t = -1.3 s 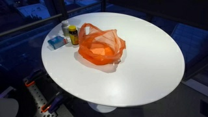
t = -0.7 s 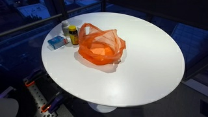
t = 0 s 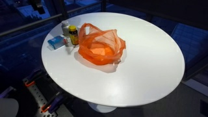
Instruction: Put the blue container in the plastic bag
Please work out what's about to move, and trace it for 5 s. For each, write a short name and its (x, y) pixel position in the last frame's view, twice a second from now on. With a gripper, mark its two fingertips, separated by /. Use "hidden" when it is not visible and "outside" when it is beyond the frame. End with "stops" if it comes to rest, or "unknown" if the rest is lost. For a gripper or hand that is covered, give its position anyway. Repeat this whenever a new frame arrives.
blue container: (58, 42) (58, 42) (58, 42) (58, 42) (58, 42) (58, 42) (60, 38) (66, 26) (71, 15) (85, 13) (96, 27)
gripper: (42, 13)/(37, 10) (46, 26)/(38, 21) (47, 28)/(39, 23) (54, 33)/(46, 27) (57, 39)/(49, 34) (60, 43)/(52, 38) (60, 42)/(55, 39) (58, 29)/(53, 26) (70, 17)/(65, 13) (86, 16)/(83, 12) (97, 31)/(95, 26)

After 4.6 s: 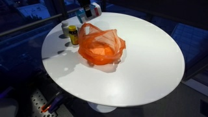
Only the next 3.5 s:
blue container: (89, 13) (97, 30) (95, 44) (94, 43) (98, 38) (106, 44) (107, 46) (107, 46)
orange plastic bag: (101, 46) (101, 46) (101, 46) (101, 46) (103, 44) (105, 44) stops
gripper: (90, 17)/(86, 13) (98, 35)/(95, 30) (94, 49)/(93, 43) (93, 48)/(92, 43) (98, 39)/(96, 35) (101, 36)/(98, 31) (92, 27)/(87, 23) (83, 4)/(74, 2)

